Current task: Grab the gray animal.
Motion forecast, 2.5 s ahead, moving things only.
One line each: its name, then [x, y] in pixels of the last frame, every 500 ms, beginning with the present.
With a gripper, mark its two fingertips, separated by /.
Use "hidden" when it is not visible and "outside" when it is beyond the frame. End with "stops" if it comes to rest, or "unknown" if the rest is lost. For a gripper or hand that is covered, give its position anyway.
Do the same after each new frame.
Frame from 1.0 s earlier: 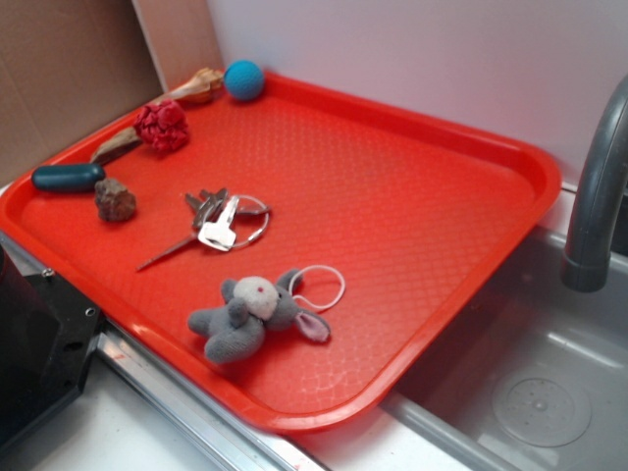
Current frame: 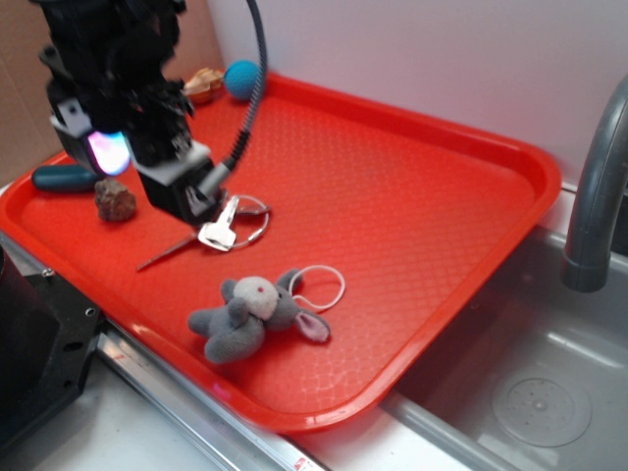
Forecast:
gray plush bunny: [254, 315] [254, 315] [254, 315] [239, 301] [179, 229] [182, 56]
robot's right gripper: [119, 159]/[183, 194] [194, 258]/[263, 292] [228, 285]/[300, 328] [234, 315]/[298, 355] [180, 235]/[218, 254] [187, 38]/[231, 43]

